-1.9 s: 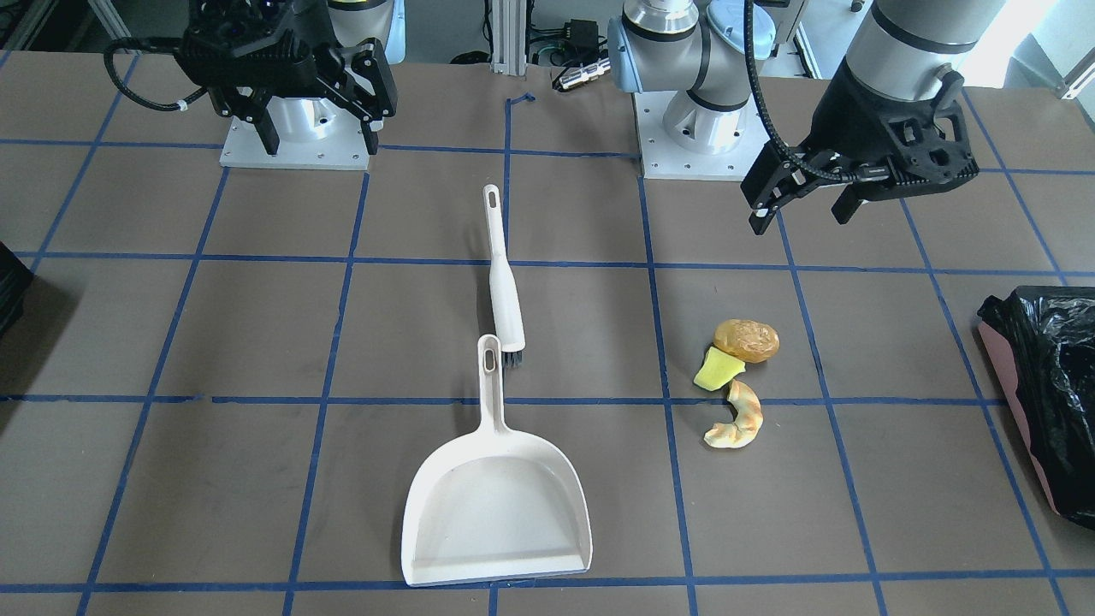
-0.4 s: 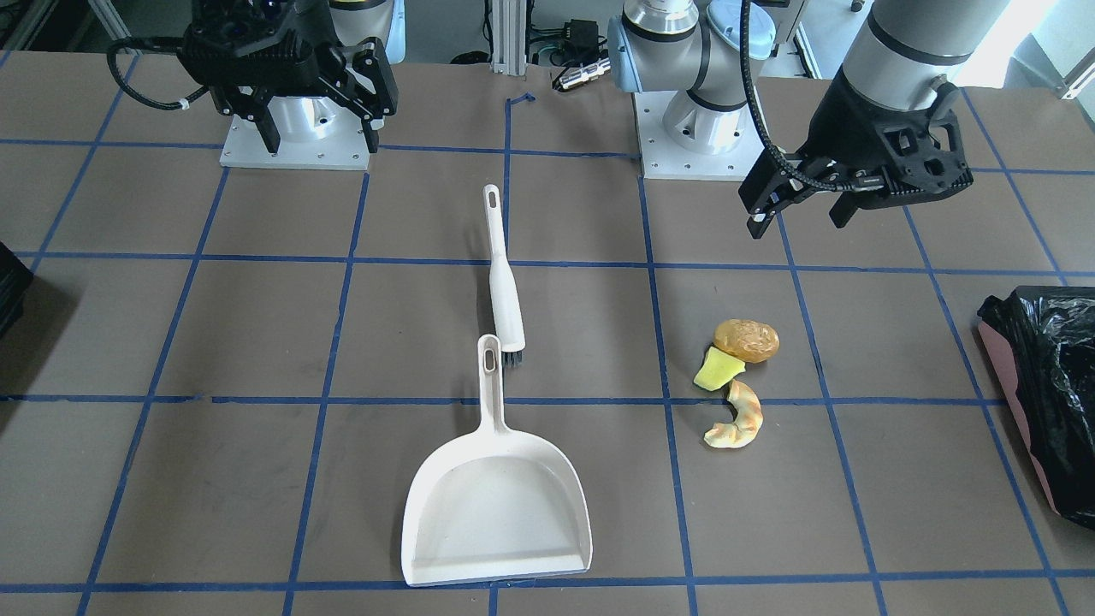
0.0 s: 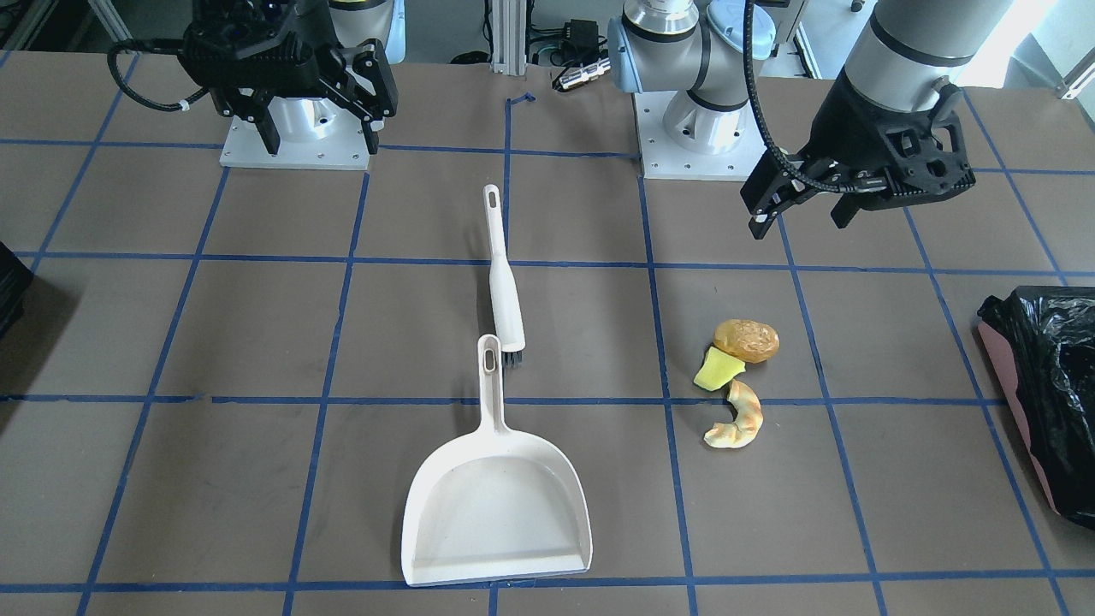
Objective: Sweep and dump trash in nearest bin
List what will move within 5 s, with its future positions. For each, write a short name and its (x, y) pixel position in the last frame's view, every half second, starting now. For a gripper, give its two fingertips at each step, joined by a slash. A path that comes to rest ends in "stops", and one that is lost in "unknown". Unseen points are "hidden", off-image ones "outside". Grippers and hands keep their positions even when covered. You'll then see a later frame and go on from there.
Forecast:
white dustpan: (496, 495) (496, 495) (496, 495) (496, 495) (496, 495) (496, 495) (496, 495) (496, 495) (496, 495) (494, 494) (522, 498)
robot's left gripper: (831, 223)/(756, 234) (823, 211)/(750, 221) (819, 260)/(749, 274) (785, 321)/(715, 334) (711, 369)/(637, 375) (611, 383)/(537, 384) (549, 393)/(478, 393) (519, 396)/(452, 395) (519, 378)/(461, 378) (508, 376)/(470, 377) (499, 376)/(476, 376)
robot's right gripper: (371, 146)/(278, 143) (370, 146)/(278, 143) (370, 146)/(278, 143) (377, 143)/(286, 141) (448, 129)/(371, 133) (488, 160)/(426, 167) (503, 190)/(447, 198) (512, 201)/(462, 209) (513, 203)/(466, 211) (507, 205)/(471, 211) (496, 207)/(481, 210)

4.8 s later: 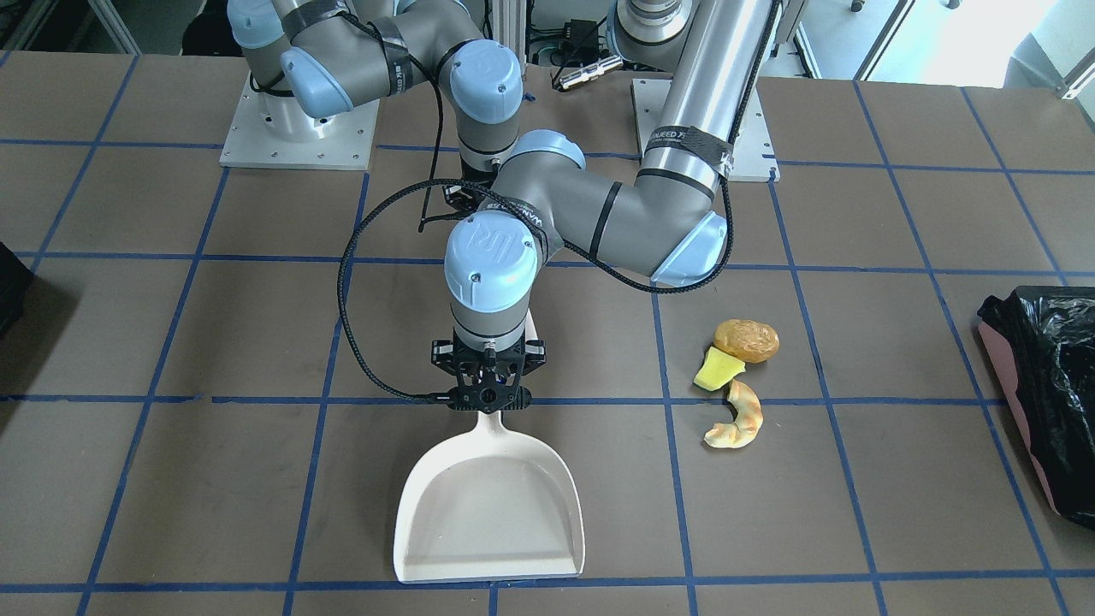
white hand brush: (510, 279) (503, 278) (496, 277) (507, 278) (523, 278) (540, 279) (564, 284) (617, 296) (673, 309) (695, 323) (709, 332)
white dustpan: (489, 493) (591, 509) (692, 525) (774, 486) (851, 431) (925, 378) (903, 373) (886, 385) (869, 398) (861, 400) (858, 401)
robot's left gripper: (501, 376)/(474, 376) (512, 385)/(488, 382) (690, 397)/(662, 391) (945, 367)/(917, 352) (1055, 351)/(1032, 331) (1051, 355)/(1039, 333) (1031, 374)/(1024, 352) (1003, 390)/(997, 369) (984, 400)/(978, 379) (970, 406)/(965, 385) (969, 408)/(964, 387)
robot's right gripper: (496, 207)/(481, 210) (496, 207)/(480, 209) (500, 201)/(484, 201) (516, 195)/(500, 192) (541, 198)/(526, 192) (592, 218)/(578, 210) (626, 232)/(614, 221) (683, 244)/(671, 233) (730, 259)/(717, 249) (751, 269)/(738, 259) (760, 274)/(746, 265)

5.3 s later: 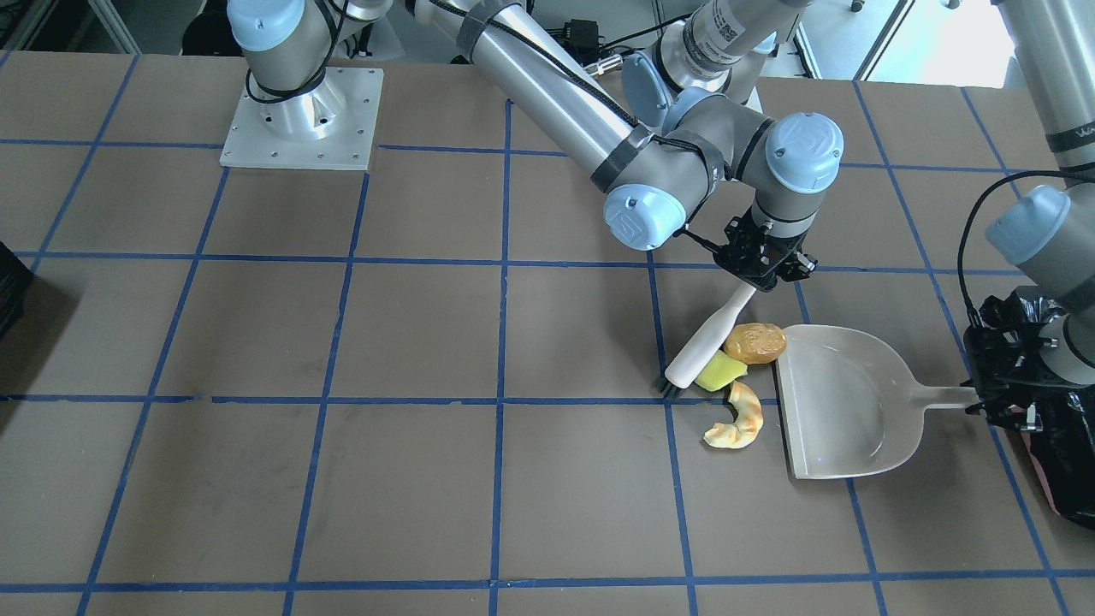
white hand brush: (714, 335) (744, 351) (773, 362) (796, 366) (797, 364) (767, 355) (738, 364) (709, 393) (698, 414) (735, 416) (773, 417)
white dustpan: (859, 402) (860, 402) (861, 402) (861, 402) (861, 402) (861, 401) (861, 407) (862, 421) (862, 431) stops
brown bread roll: (755, 342) (781, 363) (812, 382) (850, 397) (873, 405) (874, 403) (875, 407) (878, 418) (879, 426) stops
yellow sponge piece: (720, 370) (752, 402) (783, 424) (811, 430) (817, 430) (791, 422) (775, 418) (772, 418) (774, 417) (791, 417) (807, 416)
curved croissant: (737, 419) (745, 451) (750, 473) (751, 473) (751, 474) (751, 474) (751, 474) (751, 474) (760, 474) (793, 473) (827, 472)
robot's right gripper: (764, 275)/(750, 266) (787, 284)/(772, 277) (798, 287)/(781, 284) (794, 288)/(777, 290) (776, 270)/(760, 272) (765, 263)/(748, 263) (750, 267)/(733, 264) (727, 306)/(710, 299) (739, 330)/(723, 322) (747, 335)/(730, 330) (755, 321)/(738, 322)

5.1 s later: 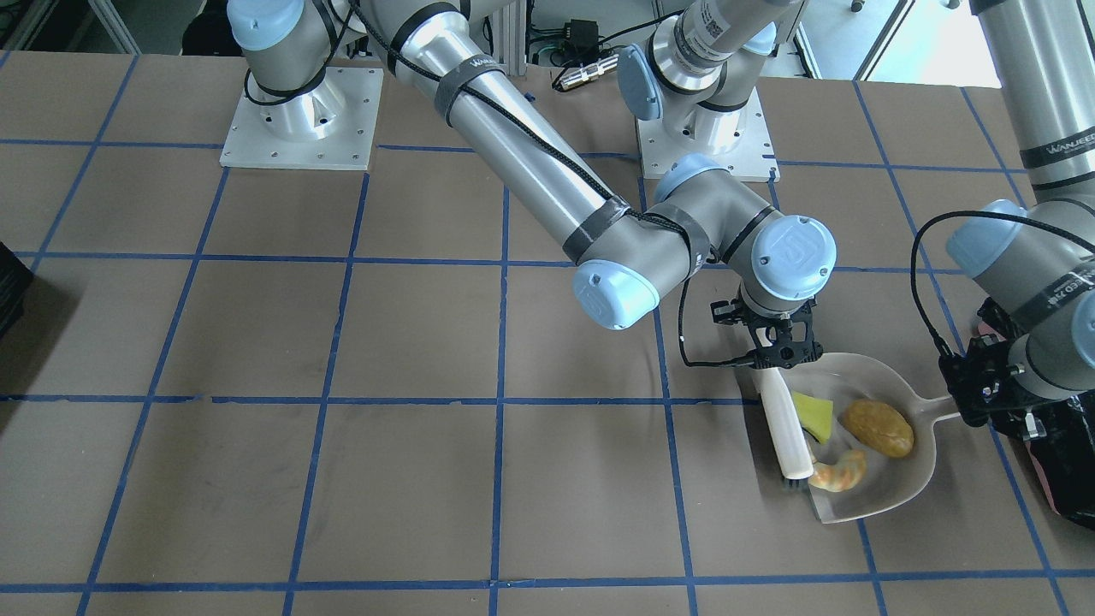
white hand brush: (782, 418) (809, 400) (762, 378) (669, 354) (577, 329) (531, 312) (521, 302) (511, 293) (508, 296) (507, 301) (505, 306)
white dustpan: (861, 433) (861, 433) (867, 436) (878, 441) (889, 446) (939, 419) (1019, 367) (1092, 320) hidden hidden hidden
brown bread roll: (878, 428) (881, 423) (889, 423) (899, 425) (909, 428) hidden hidden hidden hidden hidden hidden
yellow sponge piece: (811, 416) (831, 396) (841, 393) (847, 400) (852, 408) hidden hidden hidden hidden hidden hidden
curved croissant: (835, 472) (863, 470) (879, 470) (888, 471) (896, 472) hidden hidden hidden hidden hidden hidden
robot's left gripper: (975, 411)/(965, 390) (975, 411)/(965, 390) (975, 411)/(965, 390) (975, 412)/(966, 391) (991, 415)/(978, 394) (1067, 386)/(1047, 366) outside outside outside outside outside
robot's right gripper: (759, 315)/(741, 317) (763, 305)/(749, 312) (765, 297)/(748, 301) (720, 271)/(702, 270) (593, 237)/(576, 235) (527, 209)/(511, 207) (525, 215)/(509, 213) (527, 209)/(512, 207) (525, 211)/(509, 208) (529, 215)/(514, 212) (526, 219)/(511, 216)

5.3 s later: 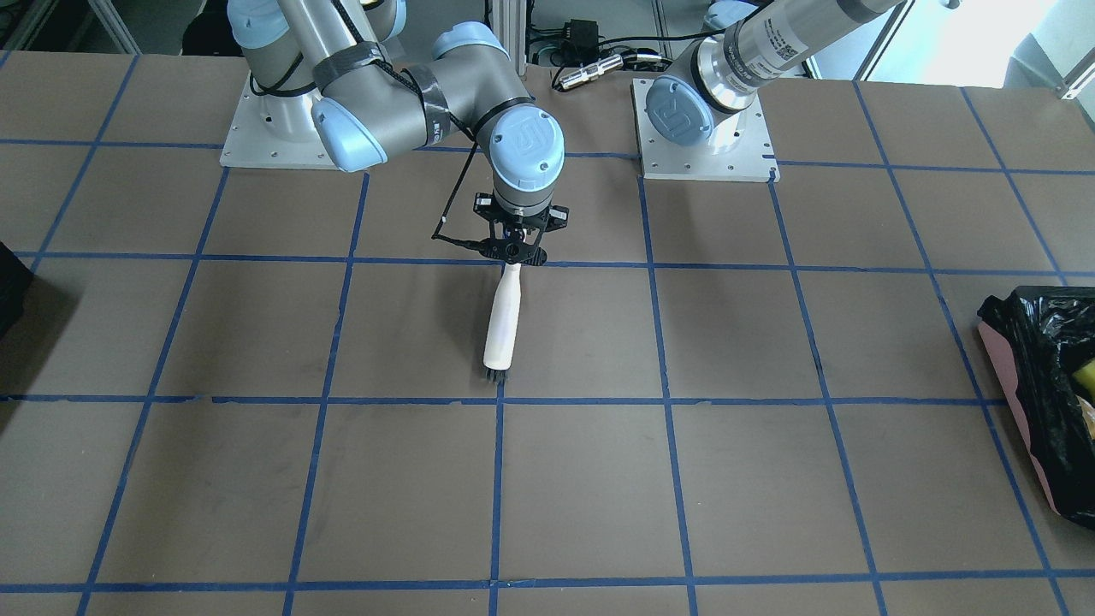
white dustpan: hidden hidden hidden (1052, 503) (891, 516) (730, 529) (615, 515) (522, 494) (501, 489) (486, 486) (479, 486)
robot's left gripper: outside outside outside outside (937, 404)/(903, 400) (751, 398)/(722, 393) (608, 380)/(583, 375) (541, 364)/(517, 362) (520, 363)/(496, 361) stops
robot's right gripper: (526, 221)/(509, 218) (538, 226)/(497, 218) (551, 226)/(493, 215) (537, 155)/(469, 144) (513, 112)/(437, 108) (420, 135)/(333, 134) (316, 155)/(218, 153) (304, 164)/(205, 163) (317, 165)/(222, 163) stops

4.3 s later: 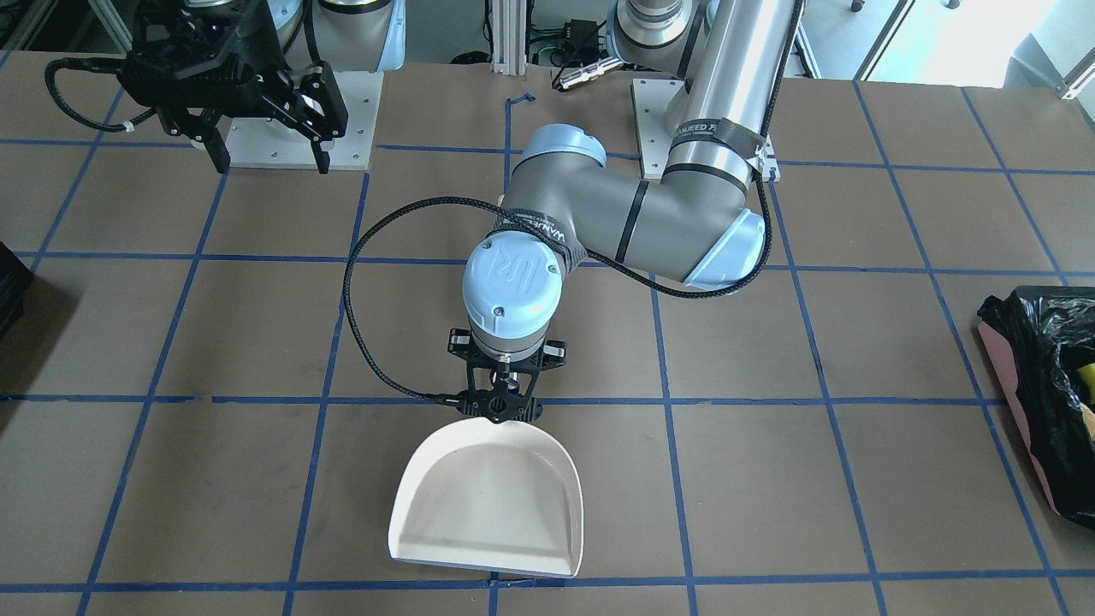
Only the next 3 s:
robot's left gripper: (517, 363)/(494, 360) (515, 365)/(492, 361) (508, 363)/(485, 359) (515, 359)/(470, 352) (580, 366)/(511, 361) (798, 359)/(723, 365) (879, 286)/(801, 297)

